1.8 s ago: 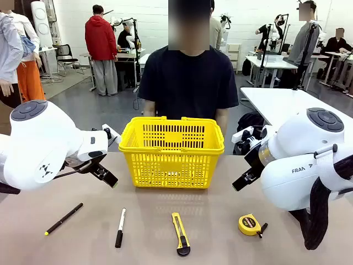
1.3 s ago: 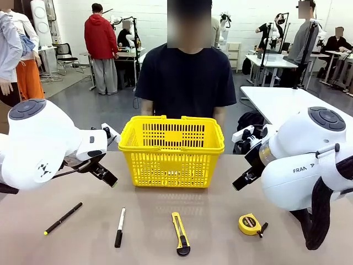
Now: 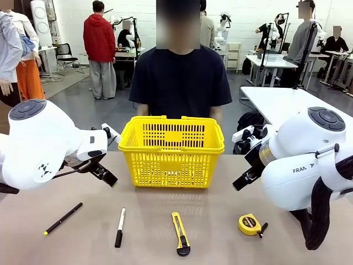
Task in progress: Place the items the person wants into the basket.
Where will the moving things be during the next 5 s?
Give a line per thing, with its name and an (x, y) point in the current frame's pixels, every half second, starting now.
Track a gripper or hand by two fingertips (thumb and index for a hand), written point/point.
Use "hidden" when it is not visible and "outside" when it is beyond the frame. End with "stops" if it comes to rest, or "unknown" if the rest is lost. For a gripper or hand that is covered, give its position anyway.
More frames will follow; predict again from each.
robot's left gripper: (114, 184)/(96, 172) (105, 168)/(88, 152) (83, 122)/(60, 101) (84, 115)/(61, 93) (83, 114)/(60, 92) (49, 99)/(38, 88) outside outside outside stops
robot's right gripper: (253, 175)/(235, 187) (256, 158)/(236, 172) (290, 105)/(261, 125) (295, 89)/(265, 110) (296, 89)/(265, 110) (340, 88)/(320, 99) outside outside outside stops

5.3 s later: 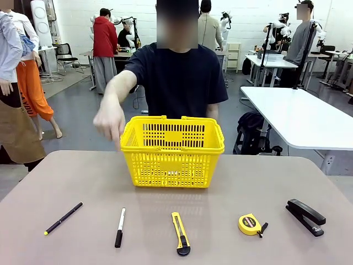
hand on the left: (122, 134)/(119, 151) (120, 142)/(117, 160) (118, 151)/(116, 170) (117, 154)/(115, 174) (117, 151)/(115, 171) (119, 148)/(116, 168) (120, 147)/(117, 168) (120, 148)/(117, 167) (121, 148)/(117, 168) outside outside
robot's left gripper: outside outside outside (70, 154)/(47, 146) (96, 176)/(64, 171) (98, 177)/(67, 172) (98, 178)/(67, 173) (117, 202)/(85, 198) (128, 216)/(97, 217) (132, 230)/(101, 231) (134, 229)/(104, 231)

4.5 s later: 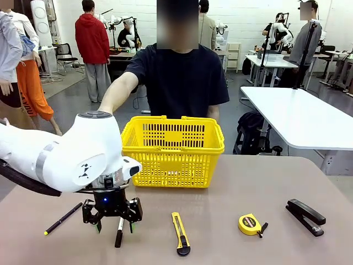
white marker with black cap: (120, 228) (120, 228) (120, 228) (120, 228) (120, 228) (119, 229) (99, 208) (89, 186) (87, 182) (94, 164) (133, 107)
robot's left gripper: (132, 230)/(101, 231) (134, 229)/(104, 231) (129, 232)/(107, 233) (124, 233)/(115, 233) (123, 232)/(117, 232) (121, 232)/(117, 232) (103, 210)/(98, 209) (92, 184)/(87, 182) (92, 184)/(87, 183) (92, 163)/(87, 161) (128, 111)/(127, 108)

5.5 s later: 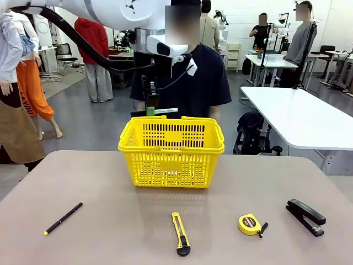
white marker with black cap: (154, 112) (155, 113) (154, 115) (152, 126) (156, 142) (160, 148) (163, 154) (164, 156) (162, 163) (160, 173) (160, 173)
robot's left gripper: (151, 115)/(150, 113) (151, 115)/(151, 113) (151, 115)/(151, 113) (146, 130)/(146, 128) (152, 144)/(152, 142) (155, 146)/(154, 145) (161, 156)/(161, 154) (161, 155)/(160, 154) (163, 158)/(159, 148) (162, 158)/(159, 150) (163, 158)/(158, 147)

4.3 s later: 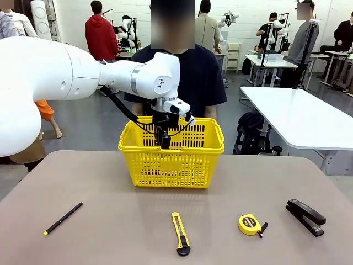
robot's left gripper: (162, 157)/(159, 152) (163, 158)/(158, 148) (163, 158)/(158, 147) (168, 142)/(162, 132) (137, 144)/(133, 131) (98, 152)/(96, 134) (98, 150)/(96, 134) (99, 150)/(97, 134) (99, 150)/(97, 134) (95, 145)/(95, 128) (18, 128)/(26, 107)

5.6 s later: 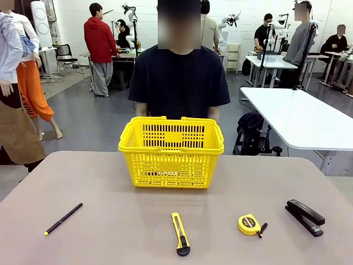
hand on the right: outside outside outside (238, 129)/(245, 138) (267, 149)/(278, 164) (269, 152)/(281, 169) (265, 151)/(278, 168) (263, 150)/(278, 167) (262, 149)/(276, 166) (266, 148)/(278, 165) (269, 148)/(281, 165)
robot's right gripper: outside outside outside outside outside outside outside outside/(343, 185) (335, 192)/(317, 194) (320, 198)/(304, 201) (322, 198)/(305, 201)

